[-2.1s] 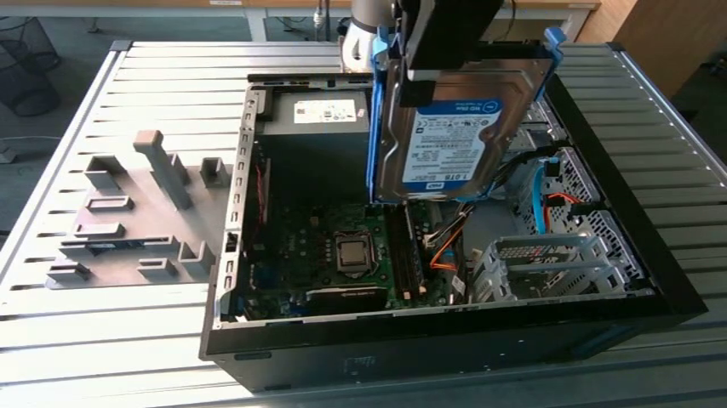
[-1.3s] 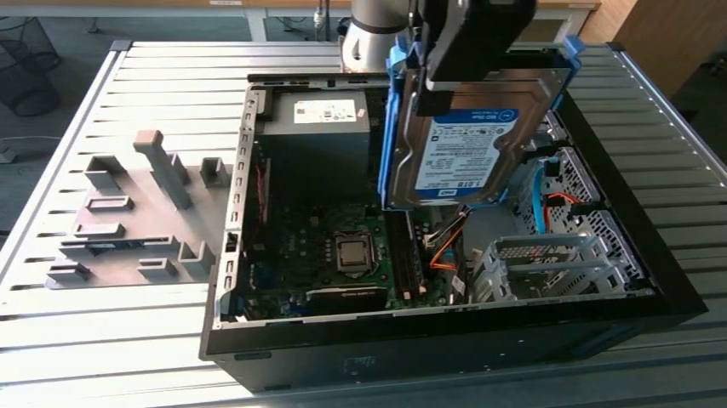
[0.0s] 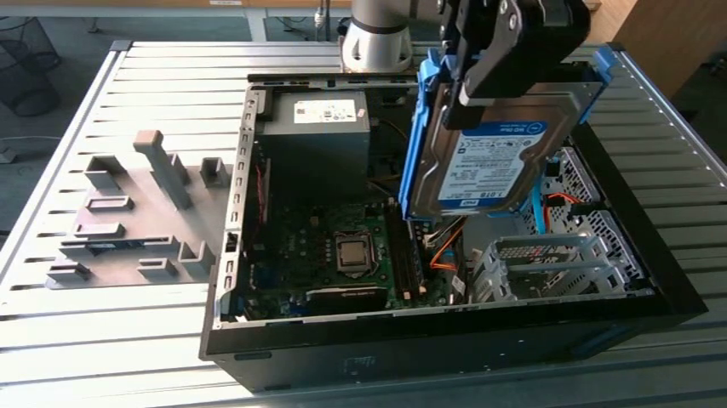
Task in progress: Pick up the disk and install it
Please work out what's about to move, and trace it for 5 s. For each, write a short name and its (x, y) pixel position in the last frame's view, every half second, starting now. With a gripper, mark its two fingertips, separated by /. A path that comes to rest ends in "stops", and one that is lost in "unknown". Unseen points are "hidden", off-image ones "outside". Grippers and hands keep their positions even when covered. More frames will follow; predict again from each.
hard disk in blue caddy: (500, 142) (503, 145) (505, 148) (508, 152) (511, 155) (515, 156) (533, 157) (544, 158) (554, 160) (561, 165) (569, 171)
gripper: (457, 97)/(465, 123) (462, 106)/(471, 134) (467, 109)/(476, 137) (467, 109)/(476, 137) (467, 109)/(476, 137) (468, 109)/(477, 137) (486, 110)/(496, 138) (504, 111)/(515, 139) (507, 113)/(519, 141) (515, 122)/(527, 150) (531, 128)/(544, 156)

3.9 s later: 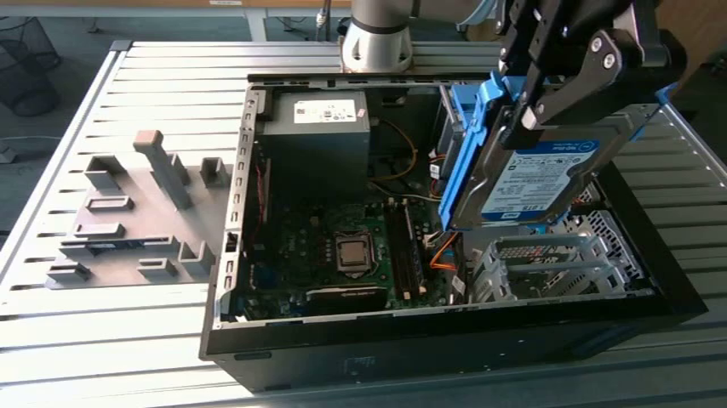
hard disk in blue caddy: (552, 159) (560, 164) (568, 170) (575, 176) (583, 181) (587, 184) (589, 184) (590, 185) (592, 185) (594, 187) (597, 190)
gripper: (506, 112)/(517, 140) (513, 121)/(526, 149) (528, 127)/(540, 155) (542, 133)/(555, 161) (554, 140)/(568, 168) (558, 141)/(573, 169) (559, 141)/(573, 169) (559, 141)/(573, 169) (561, 142)/(576, 170) (568, 144)/(584, 172) (574, 148)/(589, 175)

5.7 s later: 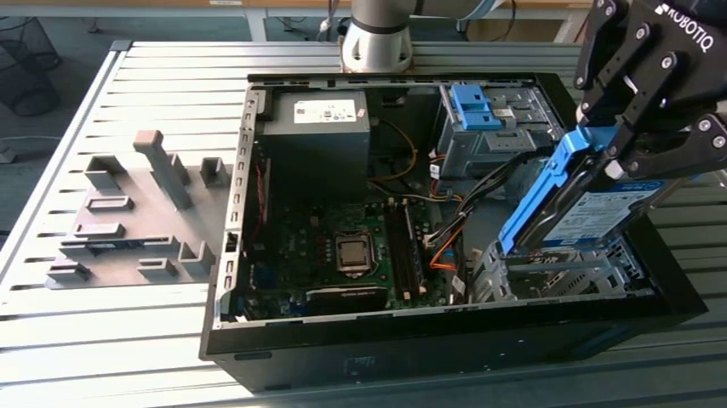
hard disk in blue caddy: (601, 195) (600, 197) (598, 200) (597, 202) (595, 204) (593, 207) (592, 209) (589, 211) (587, 212) (585, 214) (574, 228)
gripper: (578, 153)/(593, 180) (577, 156)/(591, 183) (575, 159)/(589, 186) (574, 161)/(588, 188) (573, 163)/(586, 190) (572, 165)/(585, 191) (569, 168)/(582, 194) (567, 171)/(580, 198) stops

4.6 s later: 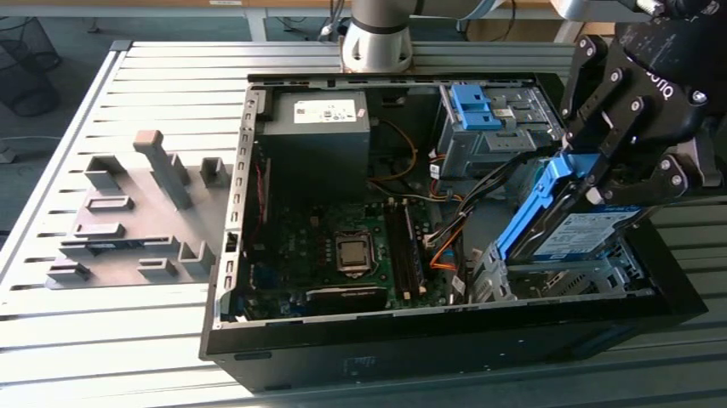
hard disk in blue caddy: (585, 214) (571, 232) (557, 249) (542, 266) stops
gripper: (564, 175)/(577, 202) (565, 175)/(577, 202) (562, 174)/(577, 207) (557, 181)/(572, 214) (555, 194)/(564, 214) (554, 209)/(555, 211) (551, 215)/(551, 216) (546, 221)/(547, 222) (542, 226)/(542, 227) (539, 230)/(540, 231) (538, 232)/(538, 232)

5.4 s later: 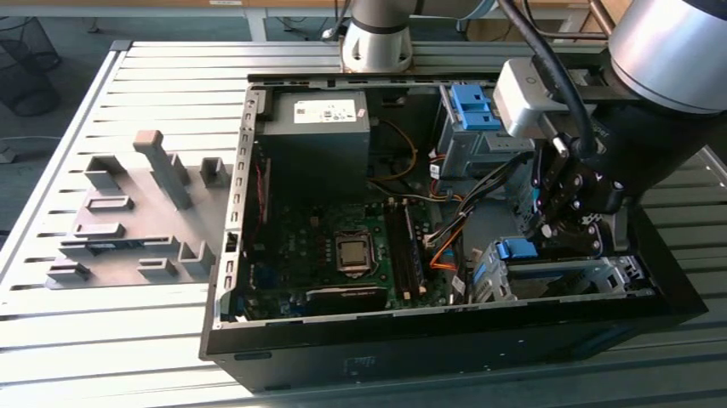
gripper: (538, 232)/(538, 232) (538, 232)/(538, 232) (548, 231)/(549, 232) (549, 232)/(549, 232) (549, 231)/(549, 232) (549, 231)/(550, 232) (549, 231)/(550, 232) (558, 231)/(558, 232) (570, 230)/(570, 231) (574, 228)/(575, 229) (573, 219)/(573, 220)

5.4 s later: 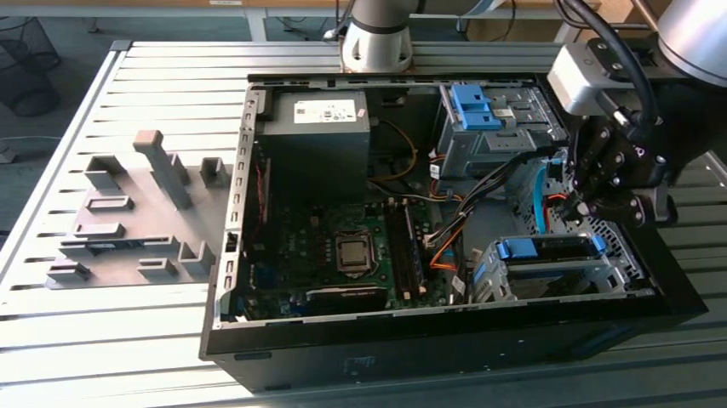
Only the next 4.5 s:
gripper: (571, 212)/(571, 213) (572, 206)/(572, 207) (573, 200)/(576, 206) (573, 197)/(579, 209) (576, 198)/(582, 210) stops

